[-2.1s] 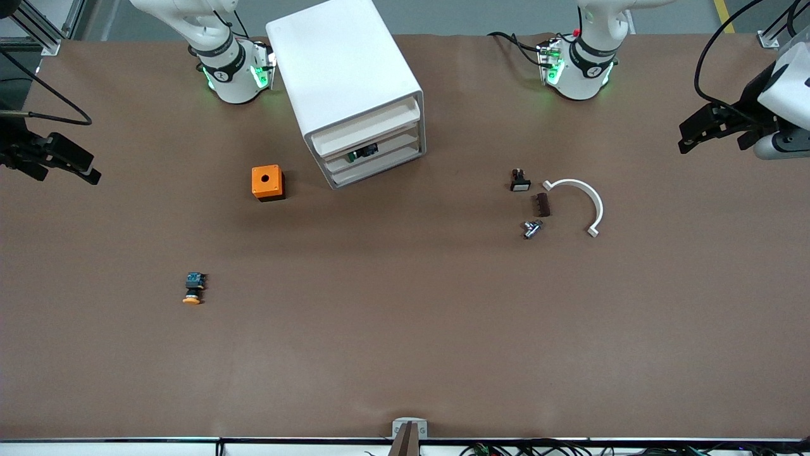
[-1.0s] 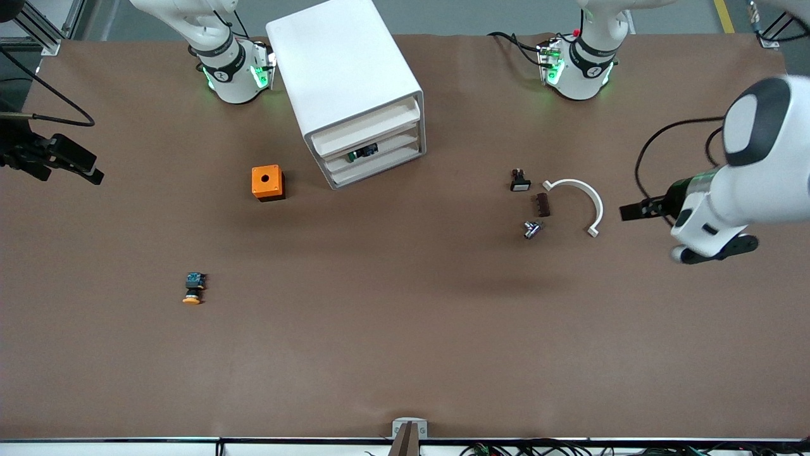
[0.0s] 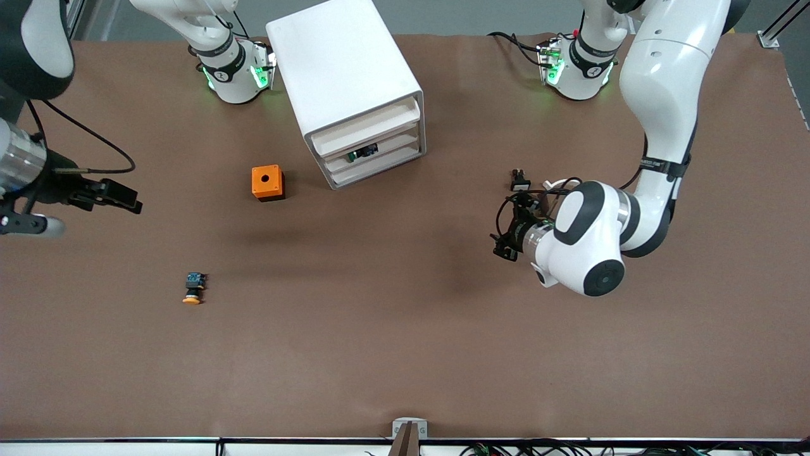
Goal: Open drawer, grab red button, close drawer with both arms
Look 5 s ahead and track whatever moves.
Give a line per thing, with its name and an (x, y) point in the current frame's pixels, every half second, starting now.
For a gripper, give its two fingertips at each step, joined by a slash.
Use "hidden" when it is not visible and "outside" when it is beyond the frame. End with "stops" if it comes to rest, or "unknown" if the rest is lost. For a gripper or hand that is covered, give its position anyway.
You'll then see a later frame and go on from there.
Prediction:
white drawer: (357, 111) (357, 111) (357, 111) (357, 111) (357, 111) (357, 111) (358, 115) (370, 139) (378, 158) stops
red push button: hidden hidden hidden hidden hidden hidden hidden (373, 167) (384, 187) stops
robot's left gripper: (493, 233)/(506, 199) (468, 225)/(474, 192) (461, 200)/(466, 171) (428, 169)/(427, 153) (410, 154)/(407, 142) (397, 137)/(394, 127) (393, 129)/(392, 126) (416, 170)/(415, 166) (422, 180)/(422, 175) (462, 221)/(462, 195) (510, 250)/(512, 216)
robot's right gripper: (95, 207)/(140, 209) (127, 231)/(168, 233) (146, 246)/(185, 248) (165, 250)/(201, 253) (174, 253)/(207, 259) (174, 253)/(208, 259) (184, 252)/(216, 263) (204, 248)/(234, 266) (256, 229)/(281, 255) (308, 199)/(331, 230) (351, 179)/(371, 209)

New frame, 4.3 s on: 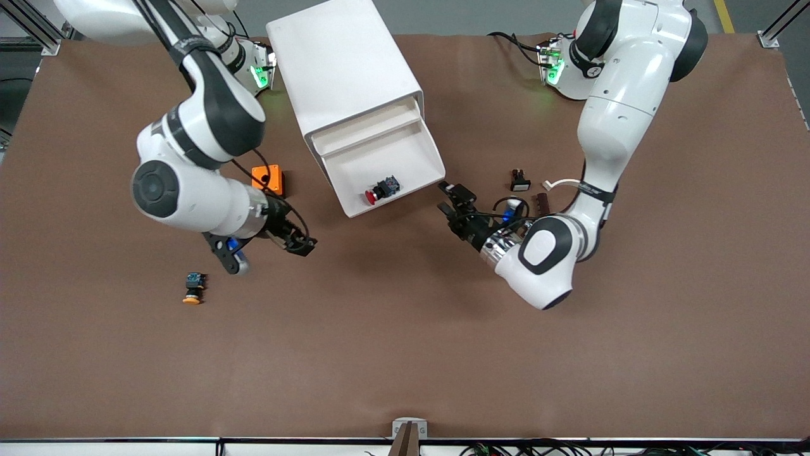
red push button: (382, 190) (382, 190) (382, 190) (382, 190) (382, 190) (380, 197) (350, 221) (289, 259) (251, 280) (237, 287) (222, 294)
robot's left gripper: (436, 200)/(437, 182) (493, 242)/(493, 211) (521, 266)/(527, 228) (519, 273)/(540, 241) (521, 273)/(547, 247) (538, 278)/(570, 259) (530, 281)/(566, 266) (475, 280)/(511, 267) (435, 253)/(470, 239) (403, 228)/(436, 212) (382, 202)/(414, 188)
robot's right gripper: (288, 212)/(311, 242) (337, 186)/(358, 217) (364, 174)/(383, 203) (374, 172)/(390, 198) (382, 174)/(394, 191) (387, 180)/(396, 192) (359, 200)/(371, 209) (289, 246)/(304, 252) (220, 274)/(234, 277) (216, 284)/(230, 285) (215, 285)/(228, 286)

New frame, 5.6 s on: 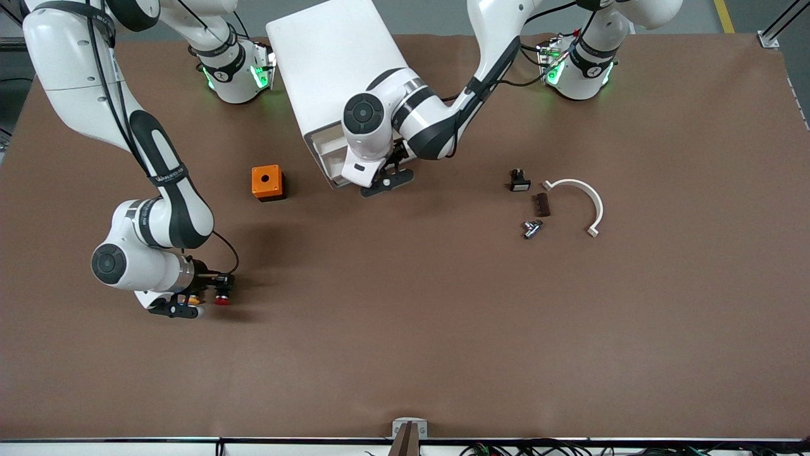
robot's left gripper: (362, 174)/(394, 162) (353, 158)/(385, 149) (352, 155)/(386, 149) (371, 185)/(405, 176) (513, 266)/(552, 250) (637, 265)/(682, 249) (695, 225)/(748, 215) (728, 169)/(785, 164) (717, 149)/(772, 145) (688, 150)/(740, 149) (672, 145)/(725, 145)
robot's right gripper: (218, 279)/(231, 280) (203, 283)/(230, 285) (143, 293)/(179, 291) (101, 260)/(143, 256) (77, 207)/(122, 207) (69, 195)/(115, 198) (64, 194)/(110, 197) (60, 186)/(108, 189) (56, 186)/(104, 189) stops

